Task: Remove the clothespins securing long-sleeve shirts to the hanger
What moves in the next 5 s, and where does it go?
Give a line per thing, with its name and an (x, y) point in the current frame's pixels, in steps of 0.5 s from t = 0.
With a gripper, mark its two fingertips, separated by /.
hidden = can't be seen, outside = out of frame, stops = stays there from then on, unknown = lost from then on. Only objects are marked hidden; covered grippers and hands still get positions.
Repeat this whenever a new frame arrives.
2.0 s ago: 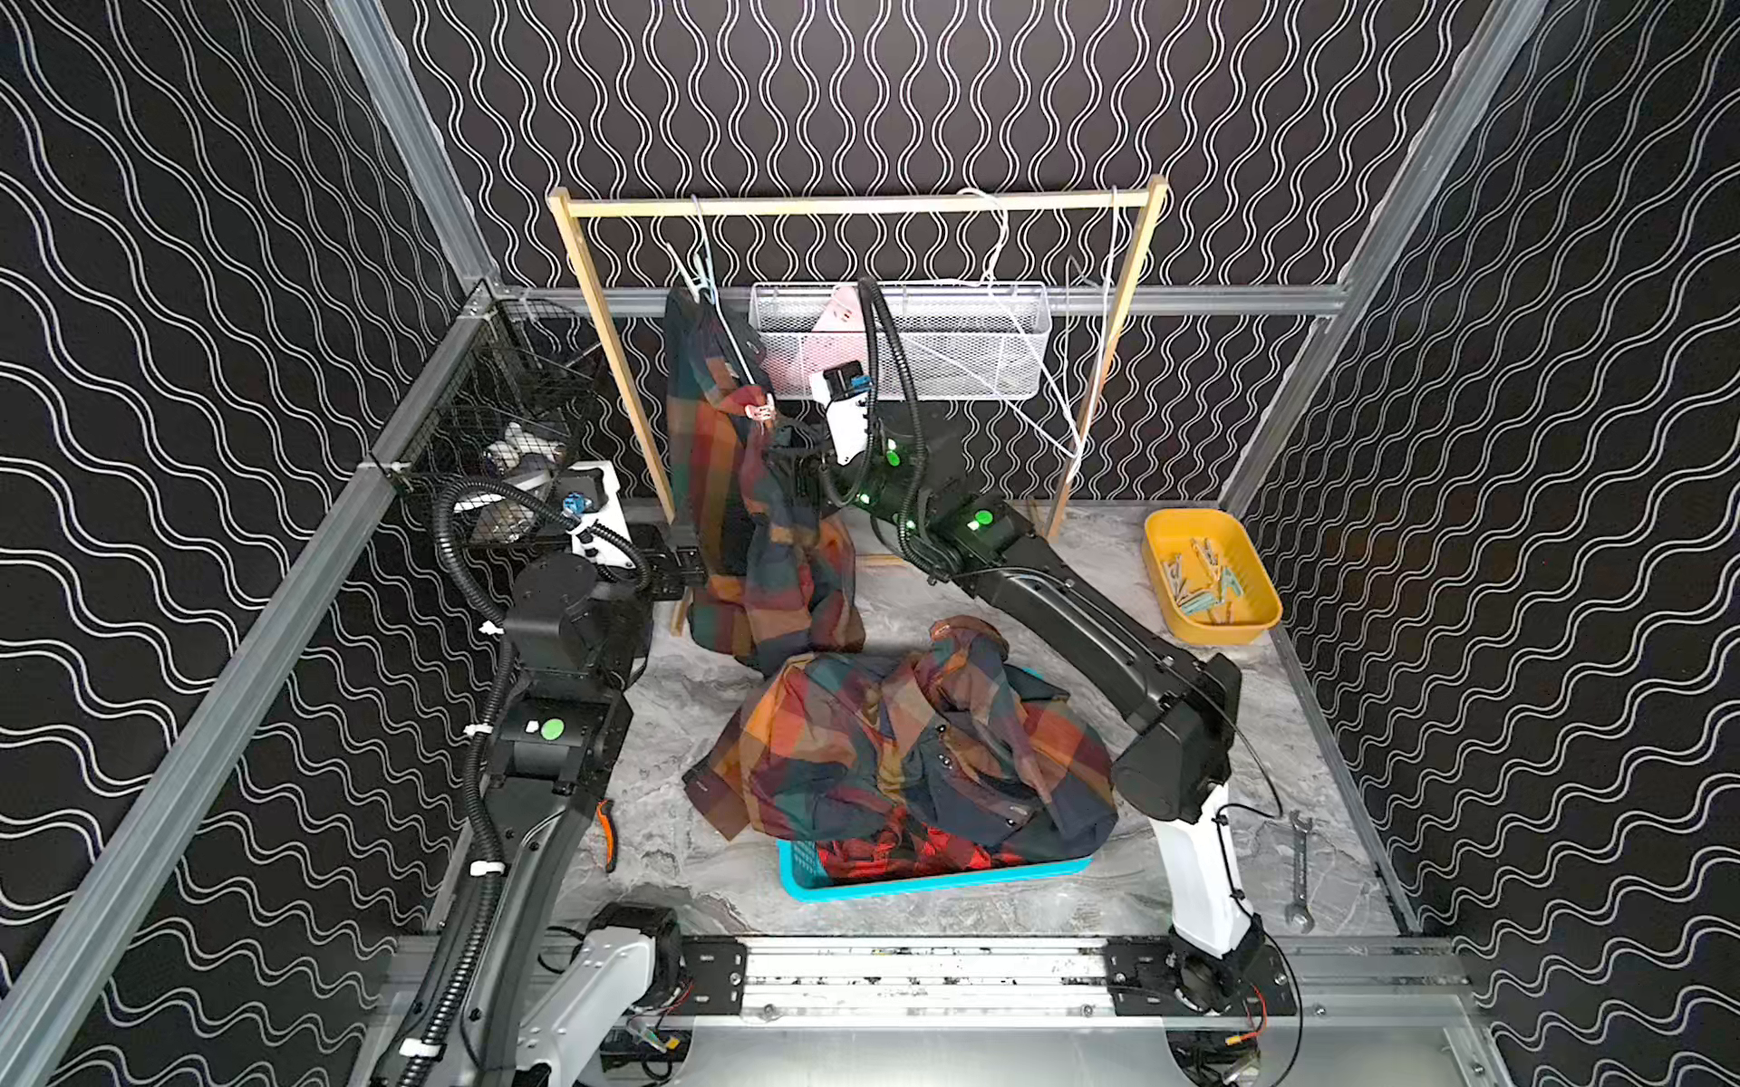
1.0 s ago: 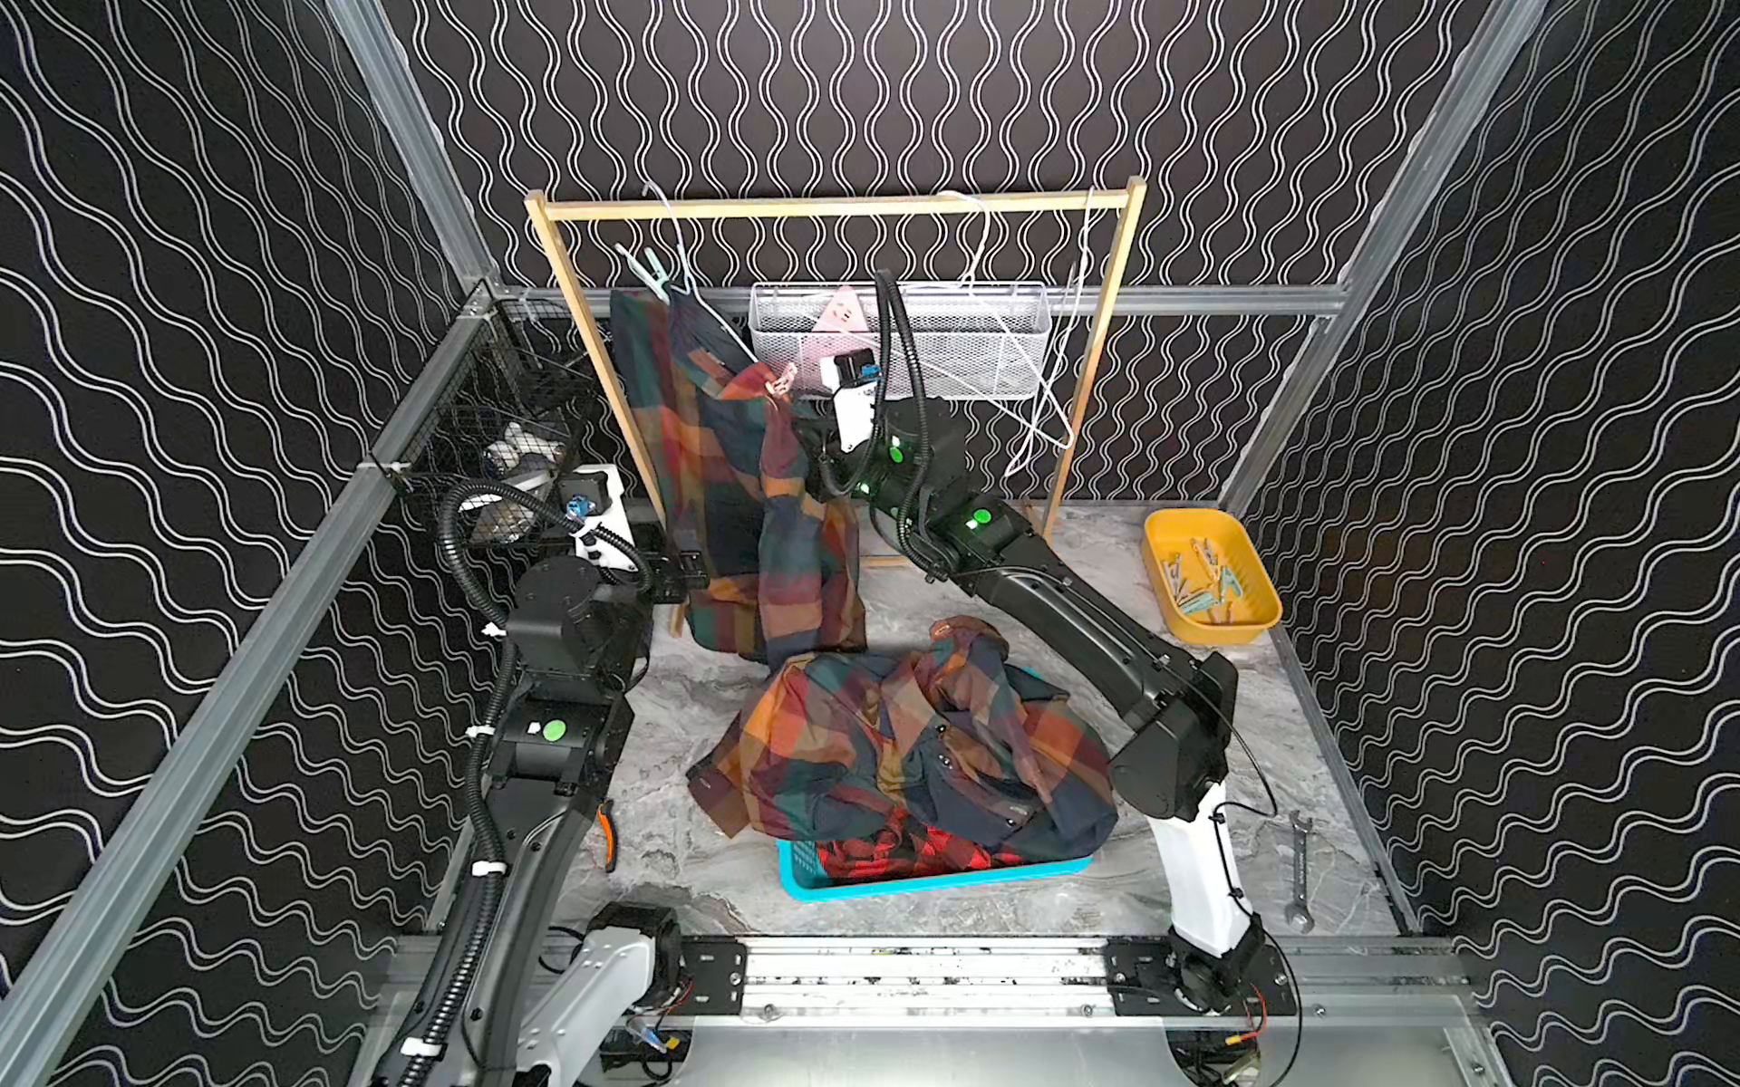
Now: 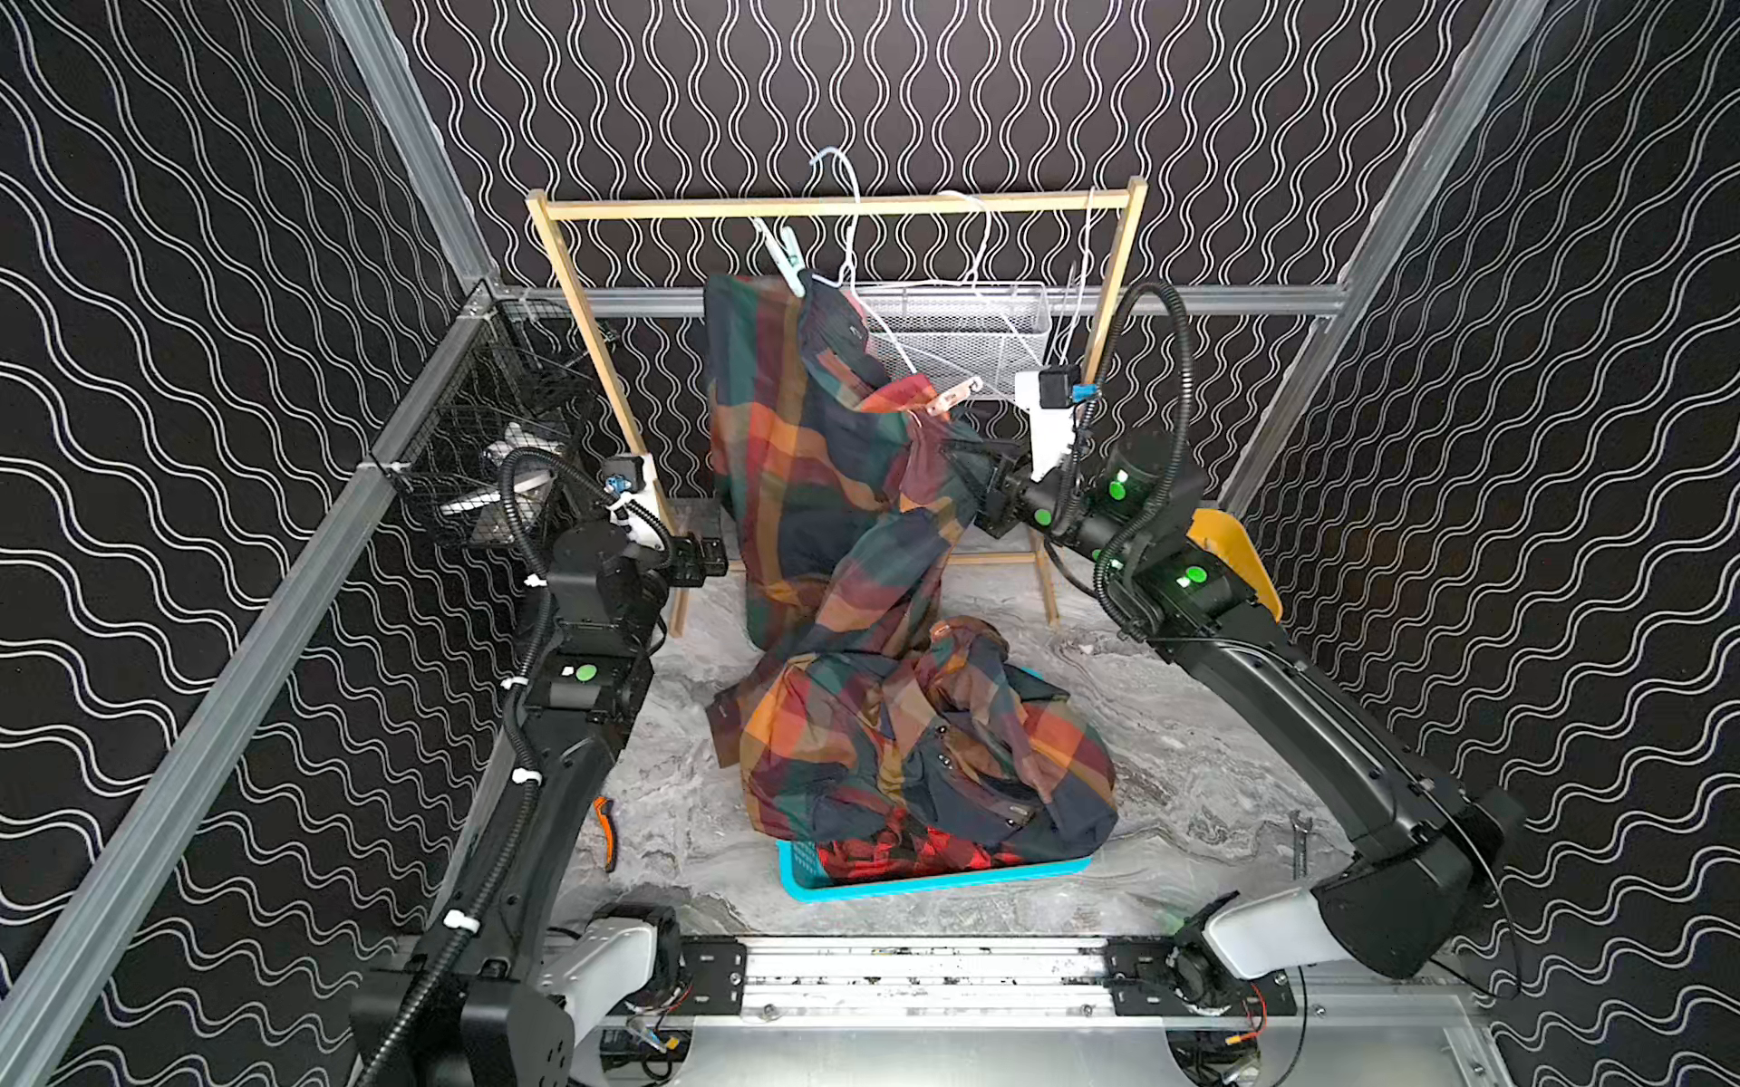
plaid long-sleeve shirt: (829, 489) (816, 489) (824, 467) (857, 427) (902, 520) (922, 647) (925, 721) (920, 729) (922, 736) (924, 742) (924, 754)
white wire hanger: (856, 332) (840, 340) (848, 315) (887, 248) (894, 377) (908, 517) (921, 604) (924, 620) (917, 628) (910, 636) (911, 660)
pale pink clothespin: (954, 394) (979, 427) (1006, 413) (1077, 348) (1081, 437) (1053, 569) (1037, 655) (1037, 670) stops
mint green clothespin: (783, 258) (723, 299) (737, 261) (762, 185) (773, 350) (812, 488) (838, 569) (840, 583) (833, 592) (826, 600) hidden
robot's left gripper: (633, 501)/(716, 502) (663, 466)/(732, 473) (739, 437)/(742, 438) (835, 449)/(837, 450) (913, 555)/(914, 557) (893, 709)/(895, 711) (838, 741)/(876, 768) (785, 638)/(843, 686) (845, 571)/(897, 632) (879, 584)/(912, 631) (891, 628)/(894, 633)
robot's right gripper: (942, 445)/(943, 444) (962, 478)/(963, 477) (984, 464)/(985, 462) (1041, 399)/(1042, 397) (1061, 479)/(1061, 478) (1033, 647)/(1033, 646) (1030, 721)/(1031, 720) stops

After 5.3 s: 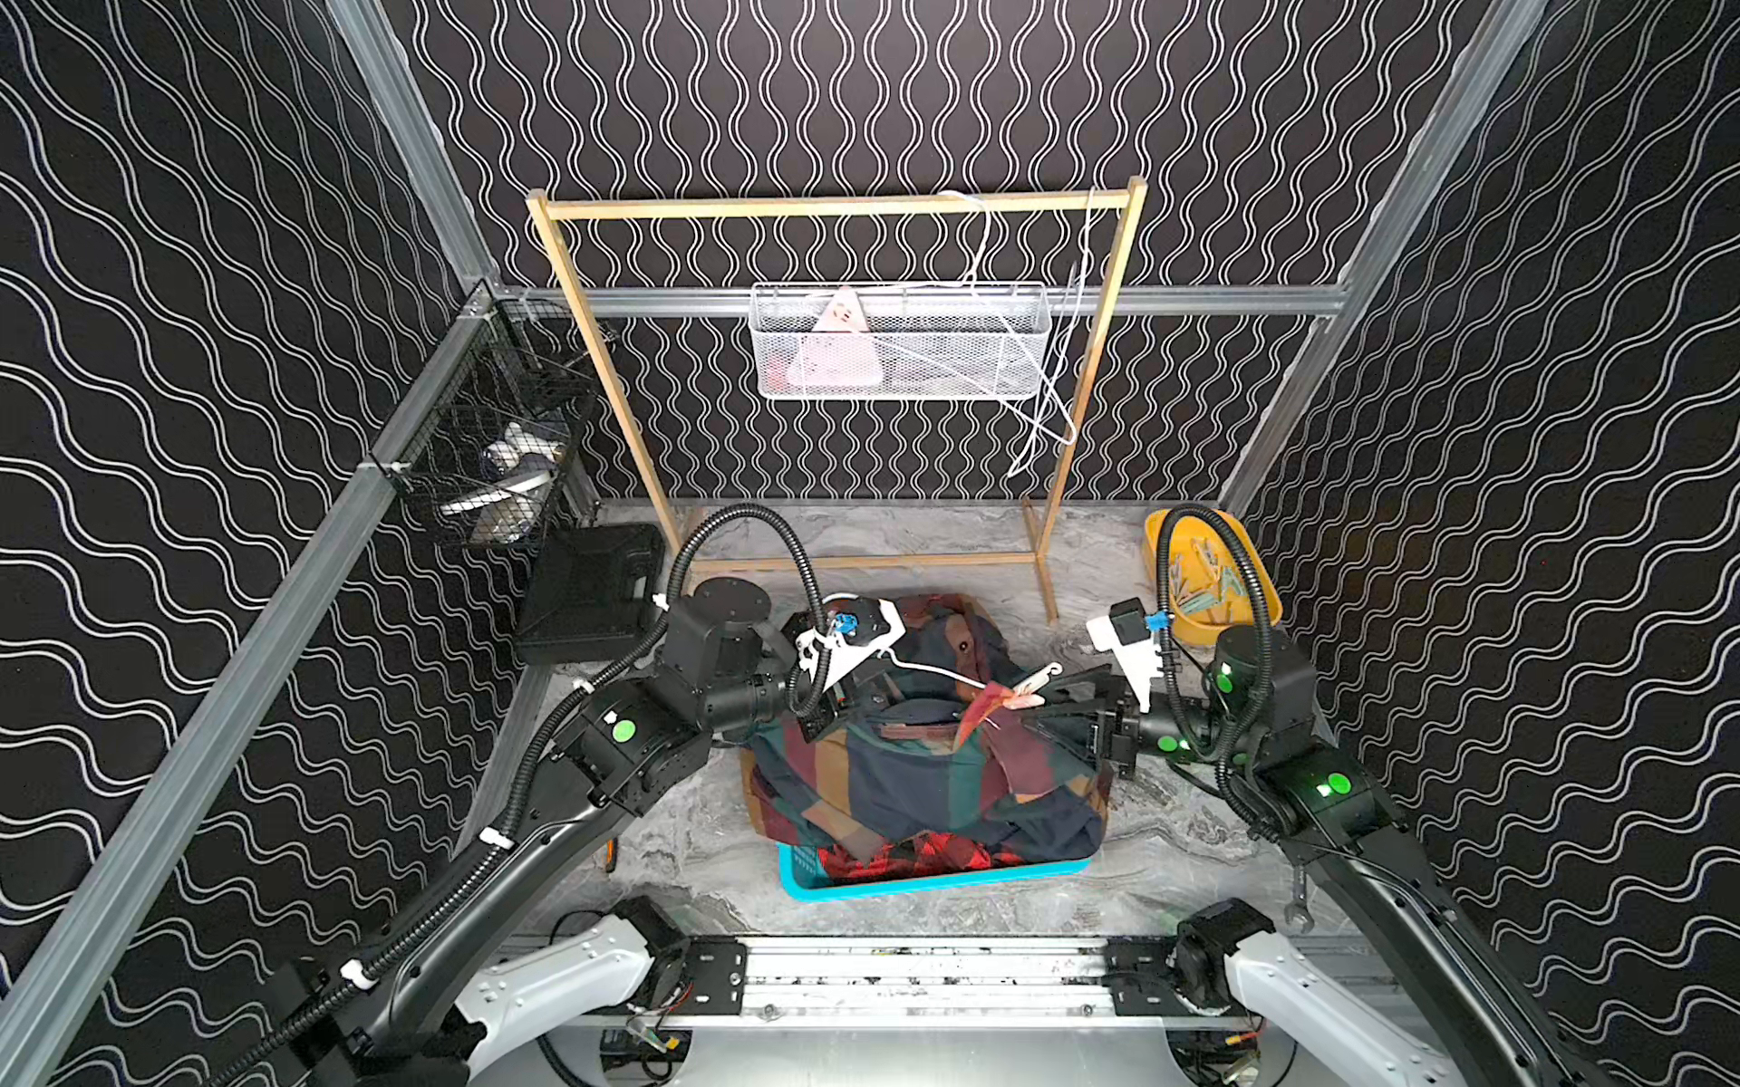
pale pink clothespin: (1030, 685) (1012, 647) (1012, 645) (1020, 657) (1022, 662) (1018, 667) (1069, 603) (1134, 579) (1199, 568) (1199, 574) hidden
robot's right gripper: (1023, 717)/(1033, 692) (1027, 705)/(1040, 669) (1031, 687)/(1048, 648) (1020, 677)/(1030, 630) (1017, 673)/(1020, 634) (1017, 654)/(1017, 651) (1056, 591)/(1059, 586) (1169, 555)/(1174, 557) (1218, 551)/(1223, 556) (1216, 536)/(1244, 562) (1041, 595)/(1056, 568)

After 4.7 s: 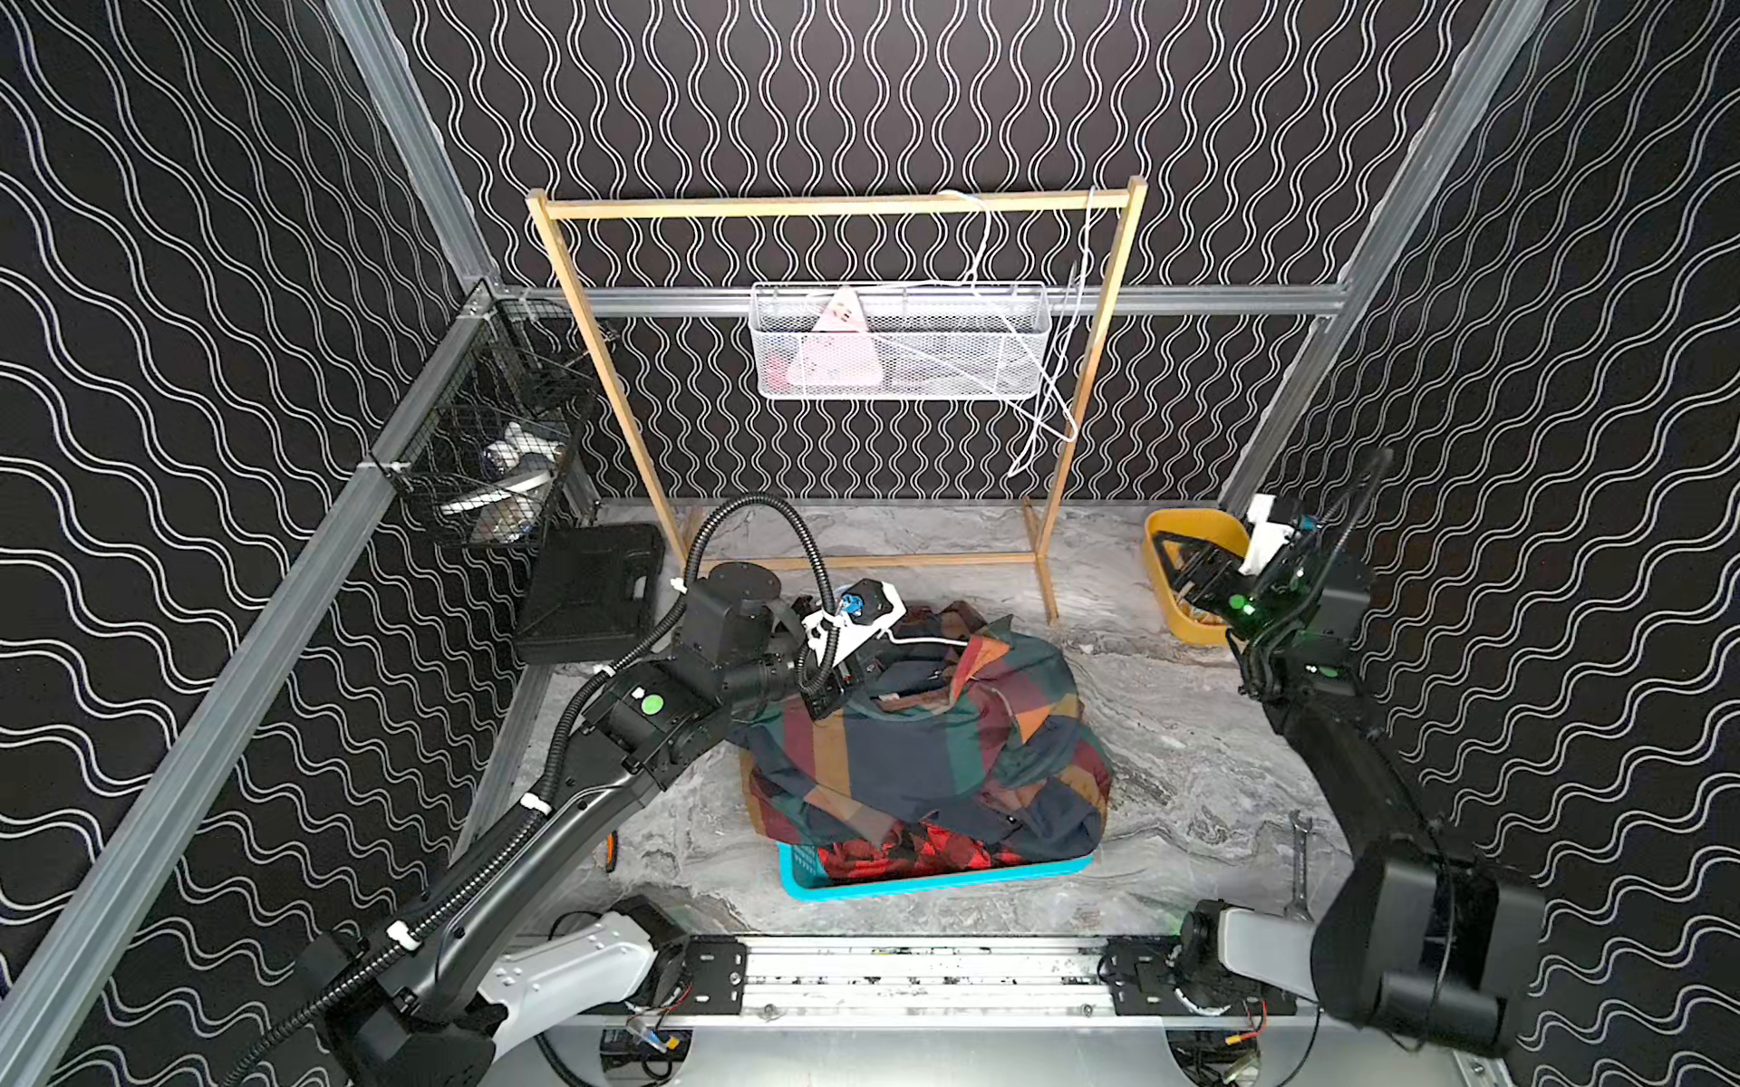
white wire hanger: (911, 652) (911, 652) (913, 655) (919, 633) (939, 628) (947, 628) (935, 634) (924, 637) stops
mint green clothespin: hidden hidden hidden (848, 617) (864, 602) (867, 596) (858, 615) (846, 629) (818, 613) (806, 597) (813, 586)
robot's left gripper: (888, 638)/(890, 644) (888, 635)/(890, 640) (894, 646)/(896, 651) (859, 577)/(893, 641) (836, 562)/(864, 623) (864, 579)/(875, 634) (872, 596)/(875, 638) (870, 606)/(871, 616) (824, 576)/(831, 586) (809, 560)/(818, 566) (815, 554)/(823, 560)
robot's right gripper: (1155, 536)/(1179, 547) (1012, 631)/(1028, 598) (954, 664)/(967, 631) (979, 673)/(980, 671) (1023, 659)/(1023, 656) (1010, 671)/(1011, 668) (1002, 676)/(1002, 673) (994, 679)/(994, 676) (974, 729)/(979, 721) (1011, 679)/(1045, 655) (876, 640)/(904, 599)

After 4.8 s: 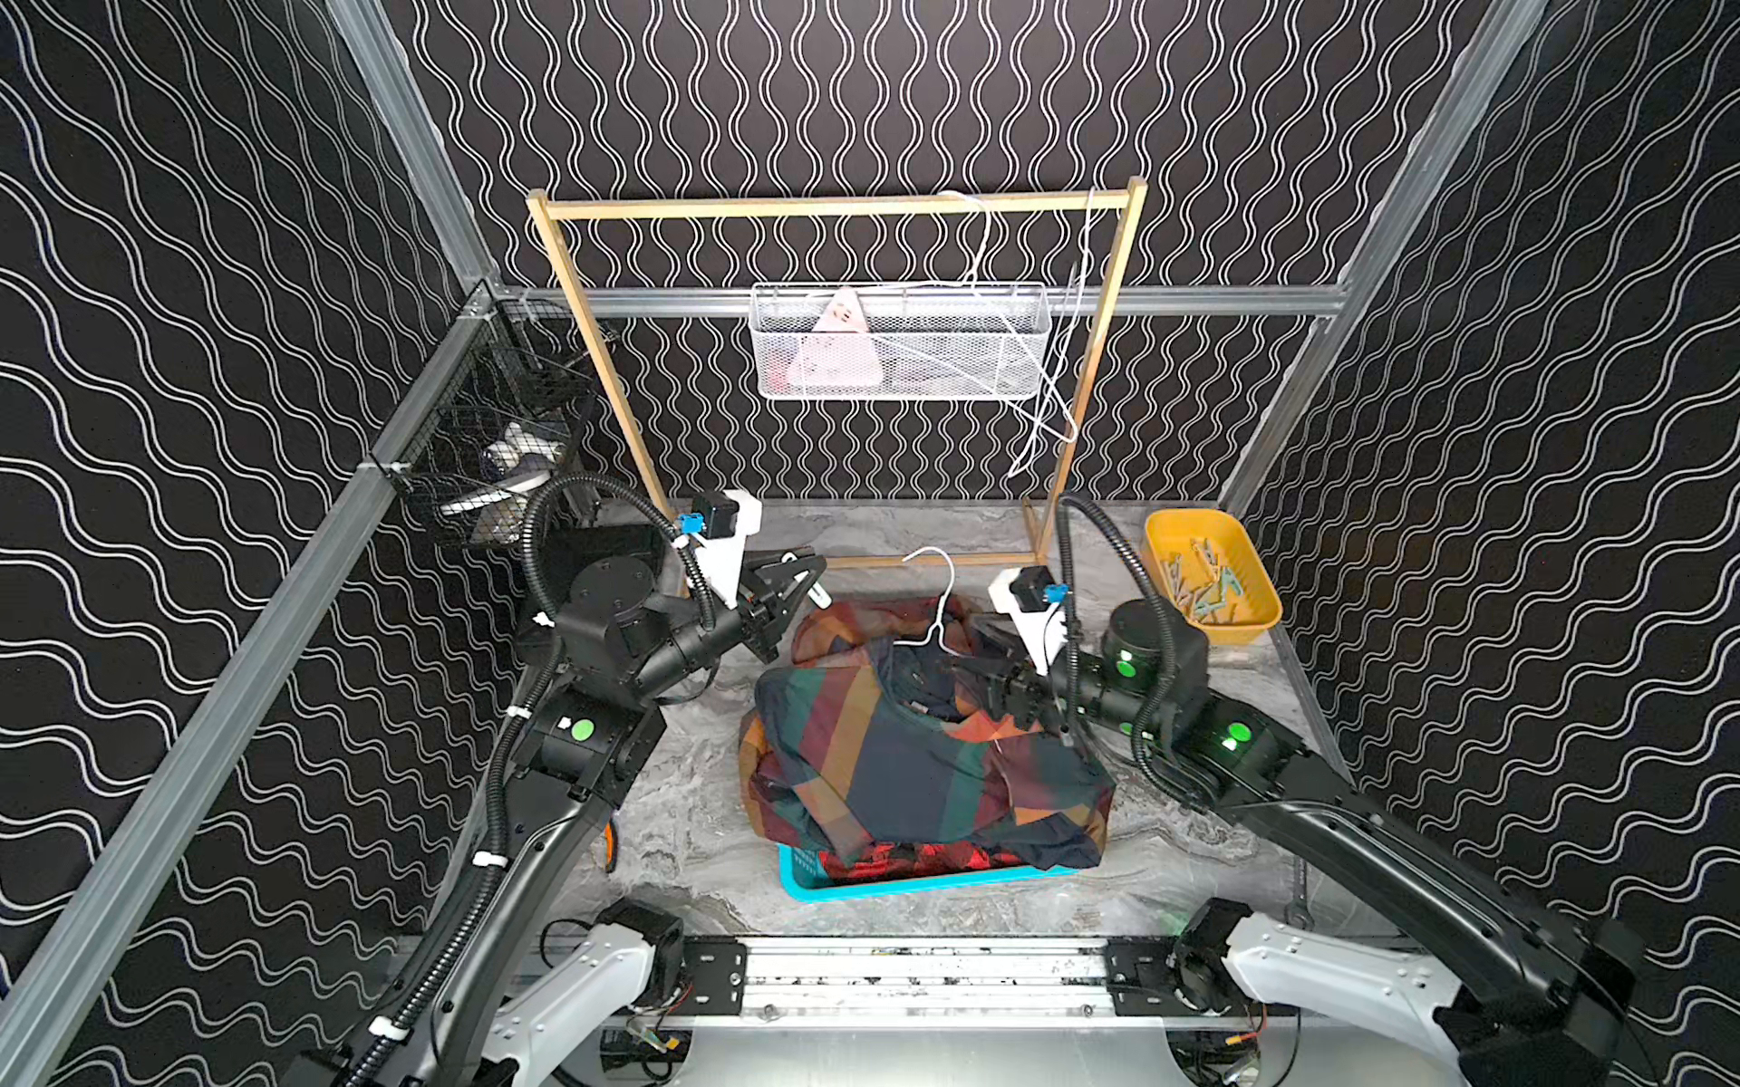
plaid long-sleeve shirt: (927, 750) (927, 750) (927, 750) (927, 750) (927, 750) (927, 750) (927, 750) (927, 750) (927, 750) (935, 745) (957, 730)
white wire hanger: (930, 649) (930, 649) (930, 649) (930, 649) (930, 649) (930, 649) (930, 649) (930, 649) (930, 649) (941, 639) (986, 630)
mint green clothespin: (813, 587) (813, 584) (806, 578) (856, 558) (1039, 553) (1206, 559) (1210, 573) hidden (1215, 576) stops
robot's left gripper: (815, 555)/(823, 561) (815, 553)/(823, 559) (819, 552)/(827, 558) (809, 543)/(836, 562) (759, 520)/(828, 559) (759, 528)/(828, 564) (759, 533)/(828, 569) (762, 537)/(829, 573) (765, 545)/(831, 580) (781, 553)/(840, 590) (812, 572)/(856, 618)
robot's right gripper: (940, 660)/(970, 622) (823, 607)/(850, 567) (794, 595)/(816, 564) (809, 578)/(815, 570) (1098, 571)/(1105, 571) (1199, 572)/(1204, 577) (1194, 547)/(1215, 569) (998, 599)/(1015, 594) (917, 633)/(932, 624) (922, 614)/(922, 613) (1028, 592)/(1028, 590)

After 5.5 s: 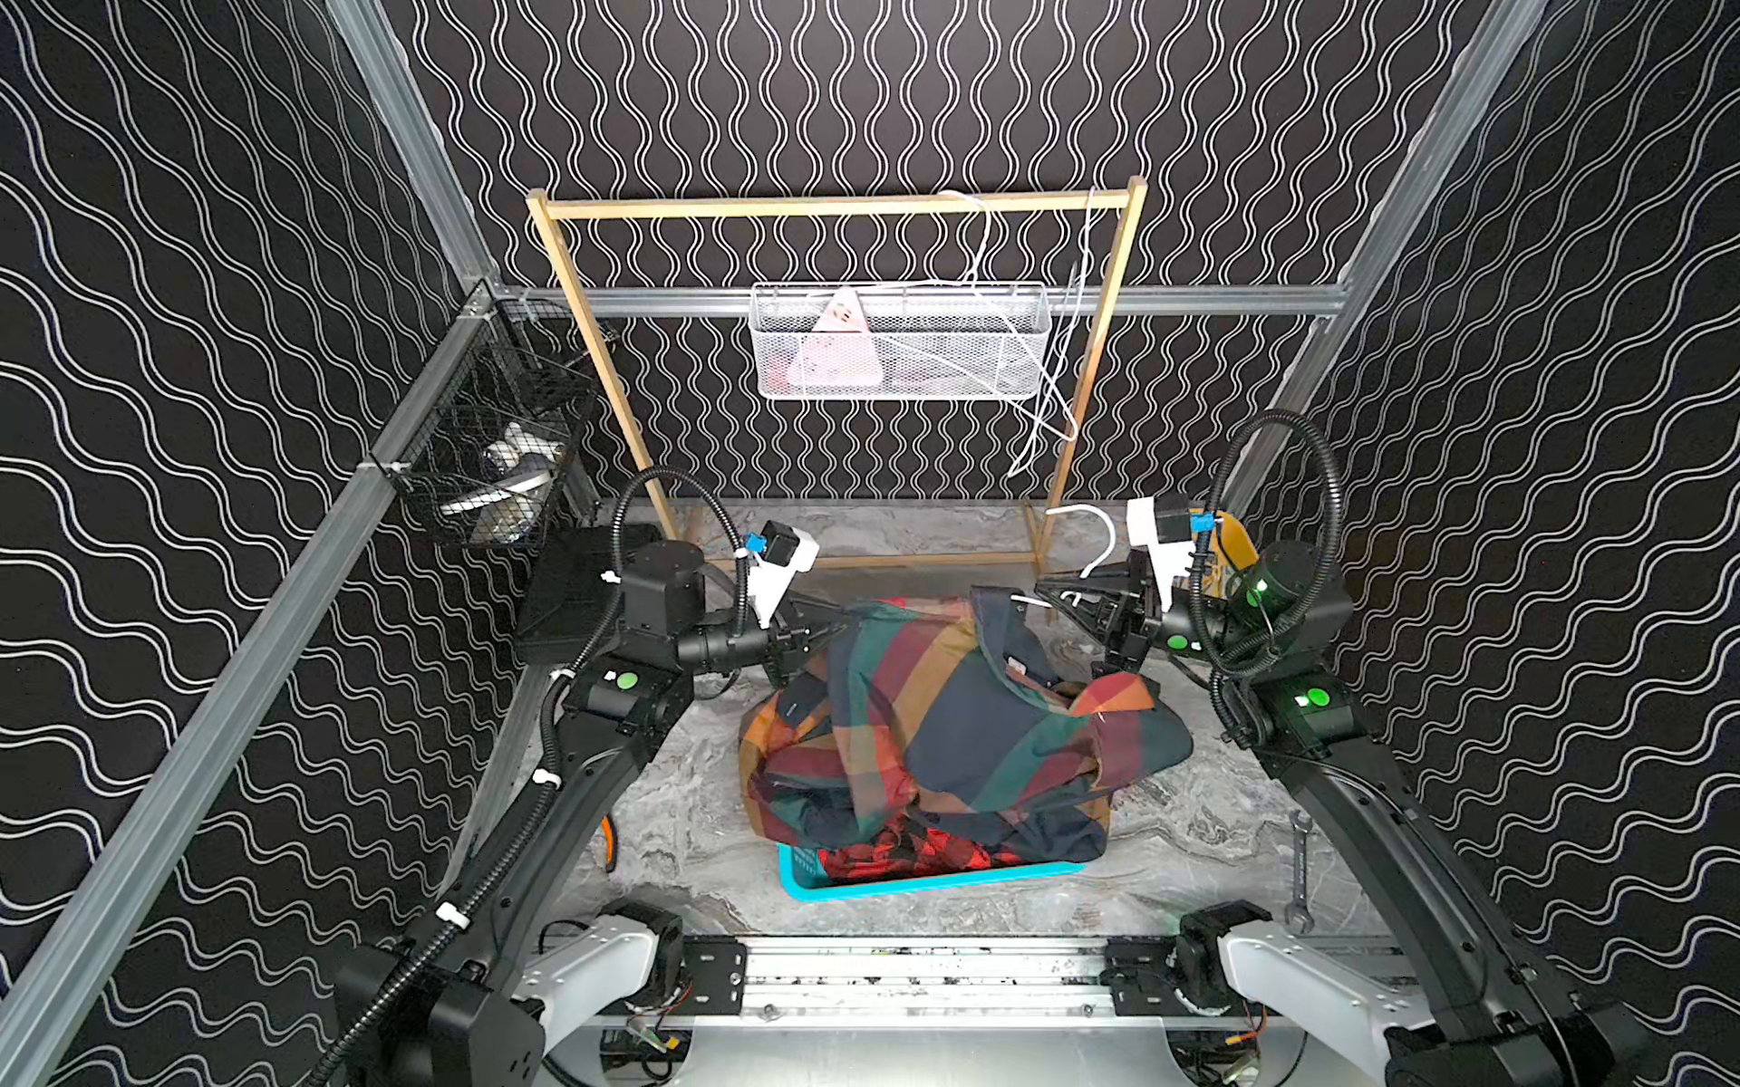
plaid long-sleeve shirt: (979, 715) (956, 711) (946, 701) (936, 702) (930, 712) (931, 719) stops
white wire hanger: (1030, 622) (1024, 628) (1016, 628) (1004, 642) (984, 662) (969, 665) (967, 655) (962, 623) (954, 595) (939, 606) (911, 572)
robot's left gripper: (855, 618)/(856, 620) (817, 570)/(821, 572) (767, 558)/(770, 559) (756, 563)/(758, 563) (766, 545)/(768, 544) (763, 542)/(766, 541) (761, 565)/(763, 564) (812, 624)/(838, 625) (783, 577)/(829, 596) (828, 541)/(839, 564) (766, 485)/(767, 487)
robot's right gripper: (1037, 584)/(1038, 582) (1045, 601)/(1045, 599) (1054, 603)/(1055, 601) (1047, 635)/(1048, 632) (1008, 667)/(1009, 665) (1010, 675)/(1010, 673) (1042, 680)/(1044, 678) (1006, 612)/(1007, 610) (1021, 569)/(1022, 567) (1005, 597)/(1005, 595) (1012, 613)/(1010, 581)

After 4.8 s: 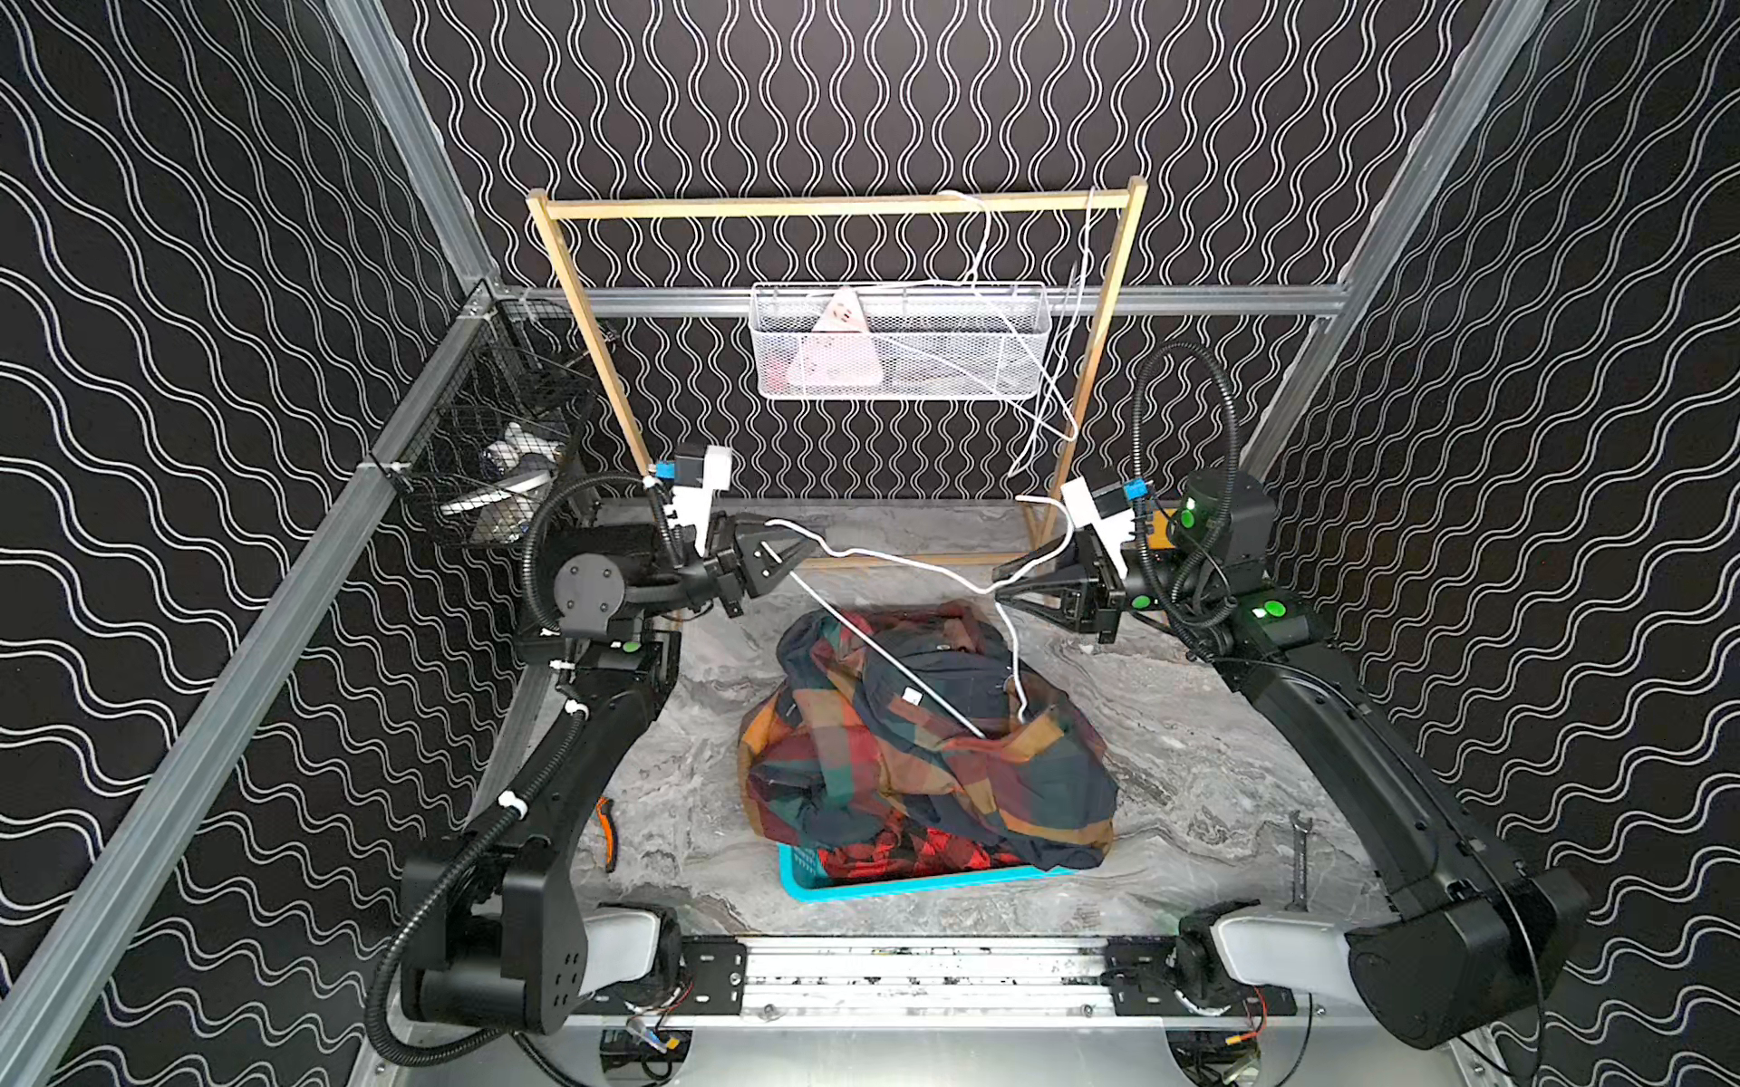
white wire hanger: (924, 598) (892, 533) (884, 522) (894, 497) (906, 417) (873, 356) (818, 315) (788, 314) (772, 330) stops
robot's left gripper: (821, 531)/(821, 534) (746, 455)/(746, 457) (736, 442)/(736, 445) (731, 438)/(731, 440) (690, 432)/(706, 450) (650, 461)/(707, 455) (610, 514)/(684, 502) (605, 534)/(682, 521) (605, 540)/(683, 528) (605, 546)/(683, 534) (634, 561)/(706, 553)
robot's right gripper: (997, 595)/(994, 577) (1035, 627)/(1037, 597) (1024, 645)/(1020, 611) (1005, 619)/(1004, 616) (1051, 555)/(1052, 553) (964, 478)/(965, 478) (891, 416)/(892, 416) (846, 414)/(847, 414) (827, 428)/(828, 429) (837, 440)/(855, 445) (931, 551)/(965, 547)

